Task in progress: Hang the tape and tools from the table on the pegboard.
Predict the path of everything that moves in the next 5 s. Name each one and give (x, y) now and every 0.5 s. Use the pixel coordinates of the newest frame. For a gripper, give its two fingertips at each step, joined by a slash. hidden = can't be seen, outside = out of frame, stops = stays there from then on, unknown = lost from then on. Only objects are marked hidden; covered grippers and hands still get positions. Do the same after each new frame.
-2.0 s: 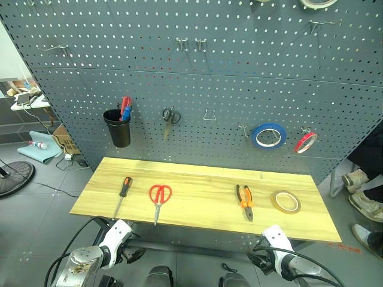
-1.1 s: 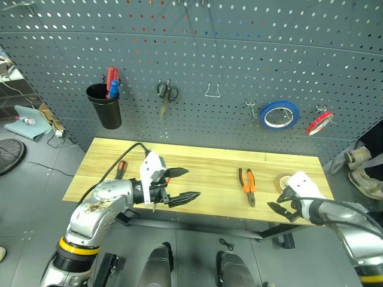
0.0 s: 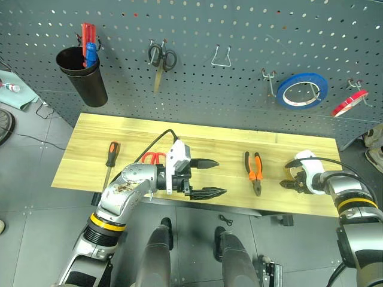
yellow tape roll: (298, 175) (293, 175) (271, 109) (263, 93) (260, 93) (262, 95) (263, 94) (264, 94) (271, 93) (276, 93) (279, 93)
orange and black pliers: (254, 172) (256, 173) (253, 171) (253, 171) (251, 170) (247, 164) (239, 153) (231, 142) (223, 86) (234, 60) (242, 45)
left gripper: (227, 190)/(220, 164) (229, 187)/(220, 161) (200, 132)/(191, 121) (194, 118)/(186, 112) (190, 176)/(181, 160) (188, 187)/(179, 169) (188, 182)/(179, 164) (188, 176)/(178, 158) (185, 132)/(174, 121) (186, 101)/(173, 96) (186, 77)/(172, 77)
right gripper: (279, 184)/(285, 166) (283, 183)/(287, 175) (253, 131)/(260, 124) (246, 125)/(259, 111) (234, 163)/(244, 156) (233, 165)/(242, 156) (229, 158)/(240, 152) (226, 152)/(239, 147) (213, 100)/(227, 103) (220, 74)/(232, 77) (224, 49)/(251, 46)

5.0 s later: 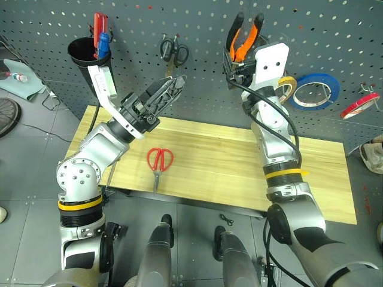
yellow tape roll: (279, 93) (274, 94) (270, 92) (269, 90) (271, 88) (274, 87) (272, 87) (268, 87) (267, 85) (276, 84) (273, 83)
orange and black pliers: (242, 45) (239, 45) (233, 44) (234, 40) (237, 37) (239, 35) (236, 36) (230, 36) (231, 34) (242, 29) (238, 28)
red-handled scissors: (159, 165) (159, 165) (156, 166) (158, 149) (163, 123) (168, 97) (165, 67) (160, 60) (161, 57) (167, 53) (163, 51)
black and orange screwdriver: (115, 158) (114, 158) (112, 158) (111, 157) (111, 156) (110, 155) (108, 156) (107, 157) (107, 155) (111, 153) (112, 151)
left gripper: (186, 77)/(172, 77) (169, 150)/(150, 143) (161, 178)/(146, 173) (159, 168)/(149, 166) (159, 142)/(152, 142) (159, 116)/(154, 118) (162, 112)/(149, 105) (165, 134)/(140, 120) (118, 159)/(99, 155) (120, 151)/(106, 149) (118, 145)/(110, 143)
right gripper: (224, 49)/(251, 46) (220, 113)/(242, 93) (219, 171)/(226, 146) (219, 171)/(225, 144) (218, 152)/(228, 124) (217, 133)/(230, 103) (210, 133)/(224, 104) (204, 146)/(217, 121) (169, 161)/(180, 131) (173, 152)/(185, 128) (180, 149)/(193, 126)

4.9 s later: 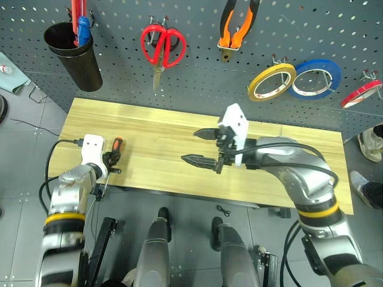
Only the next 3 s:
yellow tape roll: (272, 83) (278, 84) (284, 86) (289, 87) (290, 89) (279, 94) (264, 99)
orange and black pliers: (237, 27) (243, 29) (249, 30) (254, 32) (256, 35) (246, 44) (232, 54)
red-handled scissors: (162, 51) (168, 52) (174, 52) (178, 51) (182, 51) (178, 60) (172, 71)
black and orange screwdriver: (113, 161) (108, 110) (104, 59) (101, 23) (101, 30) (103, 37) (102, 48)
left gripper: (119, 155)/(111, 154) (116, 103)/(105, 100) (113, 50)/(100, 46) (114, 12)/(89, 4) (124, 27)/(91, 18) (160, 122)/(138, 110) (183, 182)/(168, 167)
right gripper: (181, 157)/(193, 133) (178, 115)/(194, 94) (176, 73)/(195, 55) (174, 40)/(197, 25) (201, 109)/(220, 85) (238, 151)/(251, 144) (264, 177)/(273, 180)

